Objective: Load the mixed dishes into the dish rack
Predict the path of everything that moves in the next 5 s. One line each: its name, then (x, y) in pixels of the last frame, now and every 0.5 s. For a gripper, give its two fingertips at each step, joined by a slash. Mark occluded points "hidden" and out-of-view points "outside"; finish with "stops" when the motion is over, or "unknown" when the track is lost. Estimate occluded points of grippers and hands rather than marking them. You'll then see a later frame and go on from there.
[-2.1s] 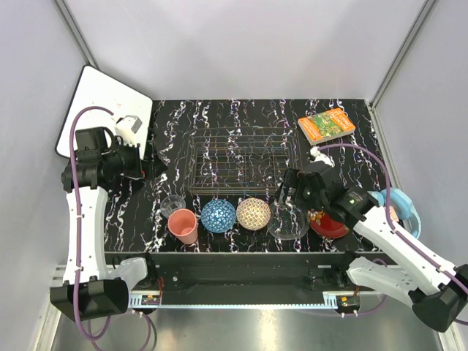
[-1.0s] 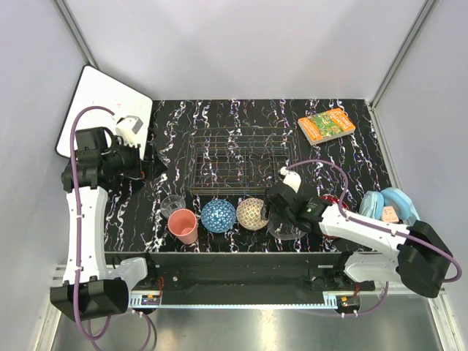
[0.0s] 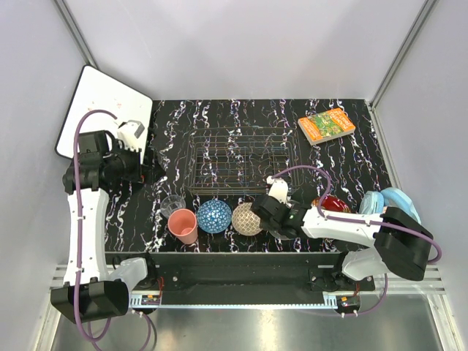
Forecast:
beige patterned bowl: (248, 219) (246, 218) hidden hidden (286, 144) (284, 150) (284, 156) stops
left gripper: (166, 173)/(154, 157) (165, 175)/(154, 159) (165, 176)/(154, 160) (163, 178)/(153, 162) (162, 180)/(153, 163) (162, 181)/(153, 164) (166, 192)/(166, 175) (181, 215)/(190, 199) (203, 239)/(214, 224) (214, 242)/(227, 230) (218, 237)/(222, 224)
right gripper: (256, 221)/(263, 227) (254, 222)/(260, 227) (257, 194)/(263, 199) (268, 159)/(273, 163) (275, 147)/(280, 152) (274, 152)/(279, 156) (272, 154)/(281, 154) (280, 162)/(291, 163) (299, 176)/(310, 184) (302, 177)/(313, 185) (305, 178)/(316, 185)

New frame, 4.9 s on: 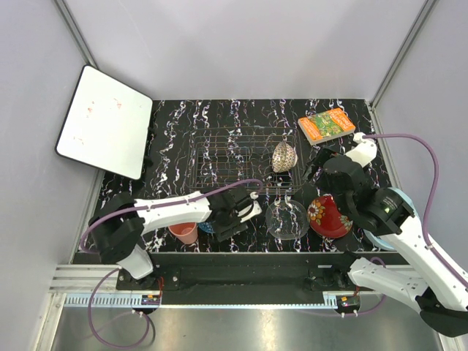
blue patterned bowl: (213, 216) (218, 214) (264, 190) (279, 173) (285, 163) (286, 167) (287, 174) (287, 181) stops
left gripper: (216, 238)/(221, 224) (222, 233)/(225, 223) (260, 203)/(264, 196) (285, 174)/(287, 169) (293, 156)/(295, 152) (295, 161)/(298, 157) (295, 170)/(298, 166) (295, 178)/(297, 175) (288, 181)/(301, 169) (283, 169)/(295, 157) (208, 146)/(222, 131)
right gripper: (304, 178)/(315, 185) (306, 180)/(316, 186) (307, 178)/(317, 186) (308, 180)/(319, 186) (307, 180)/(317, 186) (306, 180)/(317, 186) (305, 180)/(316, 186) (304, 179)/(314, 186) (304, 179)/(314, 186) (297, 183)/(307, 190) (283, 186)/(294, 194)

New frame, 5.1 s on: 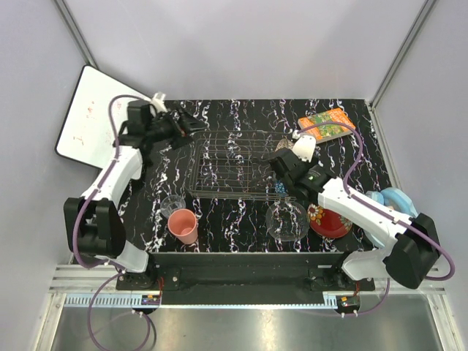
beige patterned bowl: (286, 154) (286, 154) hidden hidden (286, 154) (283, 154) (280, 152) (276, 149) stops
blue patterned bowl: (286, 179) (286, 179) (286, 179) (286, 179) (286, 179) (284, 179) (281, 178) (278, 176) stops
wire dish rack: (246, 165) (246, 165) (246, 165) (246, 165) (246, 165) (244, 165) (241, 164) (238, 163) stops
left gripper: (192, 142)/(208, 126) (181, 162)/(192, 147) (185, 167)/(198, 152) (191, 171)/(205, 156) (192, 171)/(207, 157) (191, 171)/(206, 157) (189, 170)/(203, 156) (187, 172)/(198, 158) (184, 168)/(199, 154) (180, 163)/(193, 151) (178, 162)/(191, 150)
right gripper: (281, 186)/(292, 195) (279, 188)/(291, 196) (278, 186)/(290, 194) (277, 184)/(289, 192) (293, 181)/(305, 187) (302, 162)/(313, 170) (299, 154)/(311, 163) (292, 145)/(307, 154) (298, 156)/(313, 164) (305, 180)/(328, 191) (305, 195)/(330, 202)

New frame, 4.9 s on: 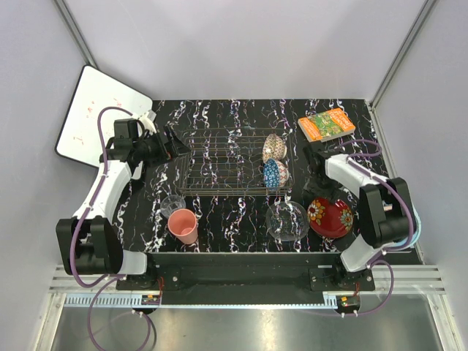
red floral plate: (330, 216) (330, 216) (332, 214) (326, 202) (325, 200) (325, 200) (325, 200) (325, 200) (325, 200) (324, 198) (322, 192)
right gripper: (305, 195)/(331, 202) (306, 199)/(324, 200) (313, 198)/(322, 197) (307, 183)/(317, 182) (298, 157)/(320, 165) (310, 189)/(331, 197) (317, 204)/(337, 214) (325, 211)/(337, 217) (326, 211)/(336, 214) (326, 204)/(334, 208) (328, 200)/(334, 203)

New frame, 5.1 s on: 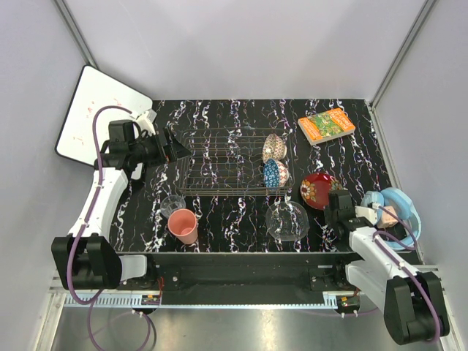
red floral plate: (322, 191) (322, 177) (322, 163) (324, 132) (305, 113) (274, 122) (253, 127) hidden (245, 132) hidden (244, 135)
right gripper: (328, 200)/(334, 202) (330, 186)/(335, 187) (331, 172)/(336, 173) (333, 143)/(338, 142) (317, 121)/(321, 120) (286, 121)/(290, 122) (261, 129)/(265, 127) (253, 137)/(256, 133) (251, 138)/(253, 134) (250, 139)/(252, 135) (248, 140)/(250, 136)

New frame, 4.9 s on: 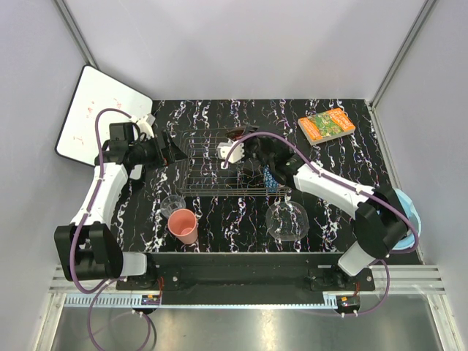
red floral plate: (244, 134) (245, 138) (247, 146) stops
clear glass plate: (287, 221) (287, 221) (287, 221) (287, 221) (287, 221) (287, 221) (287, 221) (287, 221) (287, 221) (283, 216) (283, 212)
left gripper: (176, 165)/(188, 157) (176, 165)/(188, 157) (176, 165)/(187, 157) (174, 165)/(186, 157) (173, 164)/(185, 156) (173, 164)/(184, 155) (170, 164)/(182, 156) (166, 167)/(178, 159) stops
right gripper: (248, 140)/(250, 135) (249, 143)/(251, 138) (251, 150)/(253, 146) (252, 153)/(254, 148) (251, 156)/(253, 145) (278, 157)/(271, 140) (297, 200)/(308, 213) (301, 215)/(310, 234) (298, 213)/(308, 233) (300, 218)/(305, 230) (301, 220)/(304, 228)

